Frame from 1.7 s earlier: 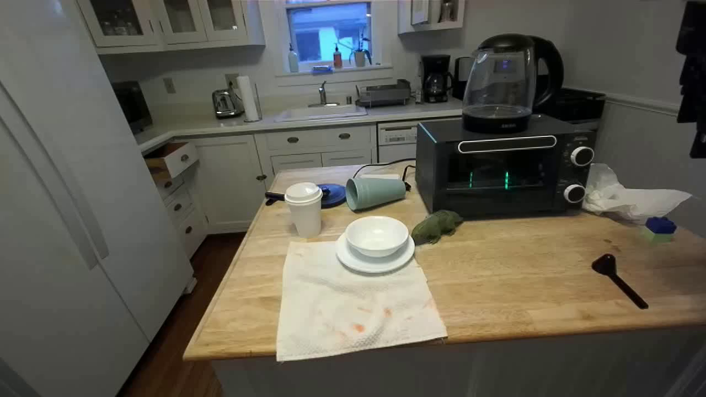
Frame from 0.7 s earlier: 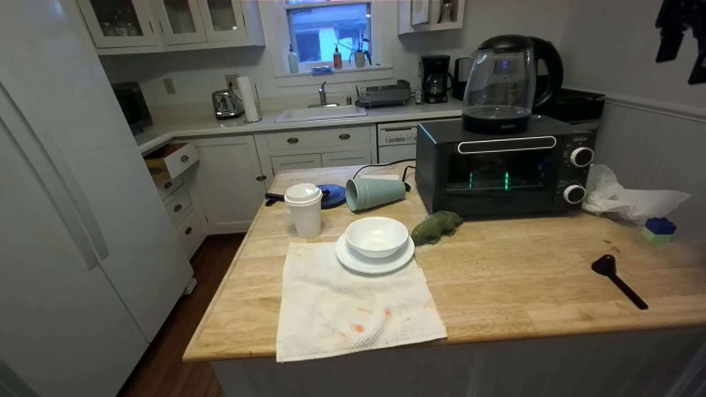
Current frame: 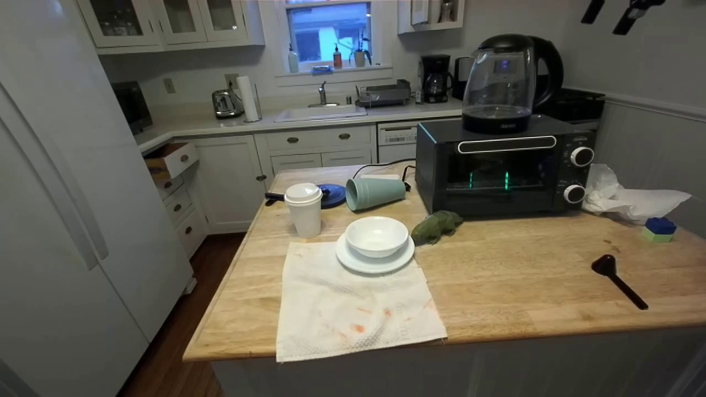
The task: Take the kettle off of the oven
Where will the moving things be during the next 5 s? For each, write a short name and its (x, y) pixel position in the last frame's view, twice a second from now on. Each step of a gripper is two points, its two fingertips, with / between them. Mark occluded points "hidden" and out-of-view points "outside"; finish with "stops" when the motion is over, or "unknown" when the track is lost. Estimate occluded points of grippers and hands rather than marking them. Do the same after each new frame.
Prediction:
glass electric kettle: (506, 83) (506, 83) (506, 83) (506, 83) (506, 83) (506, 83) (506, 83) (506, 83) (512, 78) (524, 69) (517, 63)
gripper: (589, 22)/(618, 33) (578, 26)/(605, 36) (561, 23)/(584, 32) (541, 33)/(565, 39) (540, 41)/(565, 43) (536, 42)/(560, 42) (529, 47)/(548, 50) (529, 58)/(538, 60) (529, 51)/(537, 51) (529, 32)/(537, 30) (524, 31)/(530, 29)

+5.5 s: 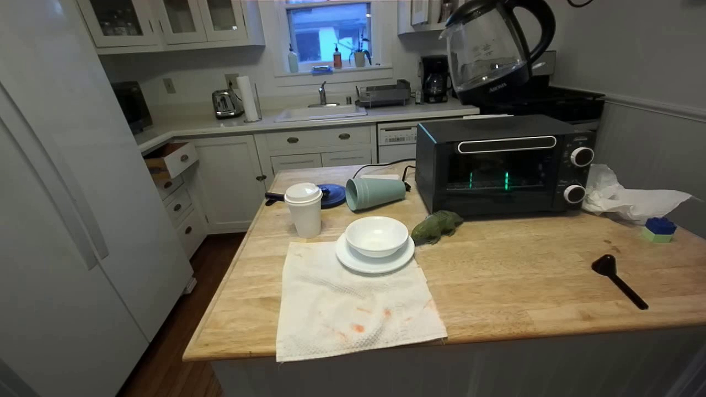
glass electric kettle: (494, 47) (467, 42) (455, 44) (458, 44) (441, 30) (428, 46) (399, 62) (370, 74) (352, 92) (334, 113) (323, 129)
gripper: (504, 12)/(508, 9) (476, 1)/outside (460, 10)/(462, 6) (468, 13)/(471, 9) outside (453, 3)/outside (404, 32)/(412, 29) (382, 39)/(390, 38) (362, 59)/(368, 59) (343, 87)/(345, 88) (332, 101)/(330, 103)

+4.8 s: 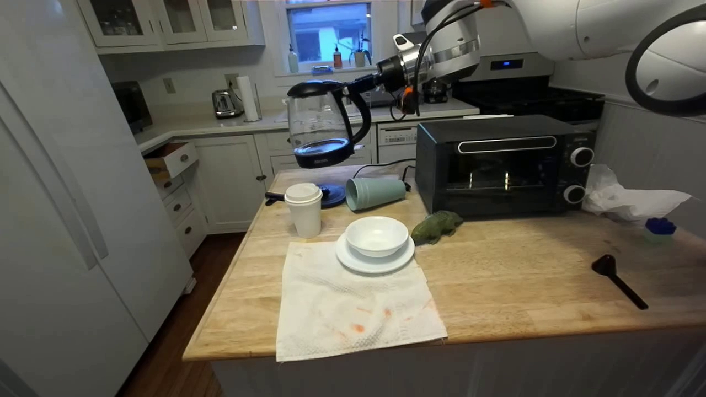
glass electric kettle: (324, 122) (322, 138) (320, 156) (320, 157) (321, 159) (324, 159) (330, 161) (351, 164) stops
teal plastic cup: (374, 193) (374, 193) (374, 193) (375, 194) (375, 194) (375, 194) (375, 194) (378, 197) (389, 200) (391, 201) (394, 202)
gripper: (335, 96)/(334, 97) (331, 111)/(328, 113) (328, 126)/(325, 129) (329, 130)/(325, 134) (330, 131)/(326, 134) (331, 128)/(325, 131) (331, 114)/(322, 117) (337, 109)/(327, 111) (333, 106)/(324, 108) (340, 90)/(338, 88) (361, 73)/(358, 59)

